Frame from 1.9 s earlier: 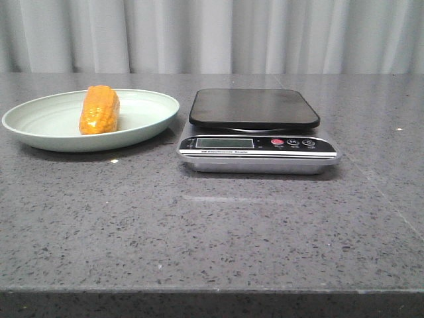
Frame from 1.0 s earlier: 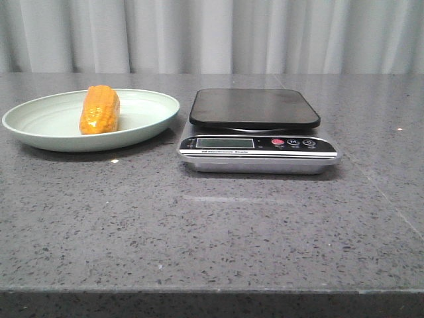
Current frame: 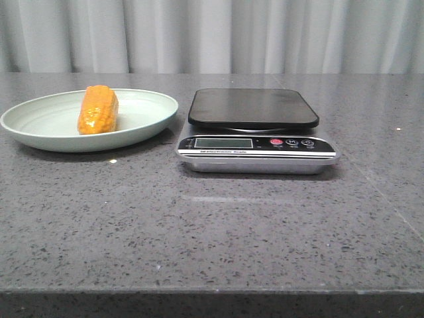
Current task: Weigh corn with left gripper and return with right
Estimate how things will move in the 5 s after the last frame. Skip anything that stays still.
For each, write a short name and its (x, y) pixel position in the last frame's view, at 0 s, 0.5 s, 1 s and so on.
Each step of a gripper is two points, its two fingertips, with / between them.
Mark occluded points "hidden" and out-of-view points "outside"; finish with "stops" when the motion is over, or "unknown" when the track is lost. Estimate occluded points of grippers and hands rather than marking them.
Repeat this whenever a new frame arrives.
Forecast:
orange corn cob: (100, 110) (100, 110) (100, 110) (100, 110) (99, 110) (95, 110) (149, 45) (226, 74) (245, 87) stops
left gripper: outside outside outside (16, 47)/(94, 35) (60, 98)/(134, 99) (70, 111)/(120, 112) (130, 48)/(172, 45) (207, 76)/(250, 77) (216, 92)/(271, 95) (216, 28)/(277, 28) outside

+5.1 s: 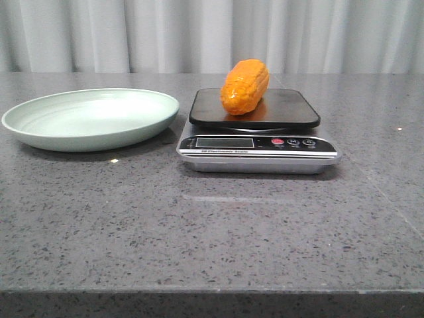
orange corn cob: (246, 87) (246, 87) (246, 87) (246, 87) (246, 87) (246, 87) (246, 87) (246, 87) (246, 87) (240, 83) (168, 57)
right gripper: outside outside outside outside outside outside outside (290, 3)/(354, 0) (242, 57)/(307, 56) (213, 103)/(263, 103) (141, 75)/(189, 79)

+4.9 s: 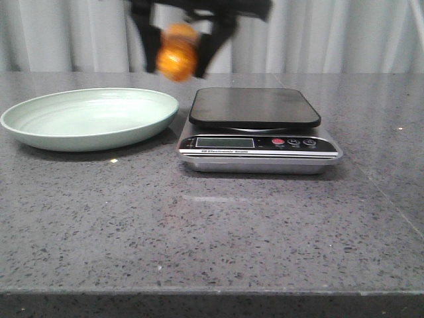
orange corn cob: (178, 52) (101, 85) (105, 106) stops
right gripper: (152, 70)/(199, 75) (74, 103)/(125, 107) (69, 95)/(138, 99) outside outside outside outside outside outside outside outside

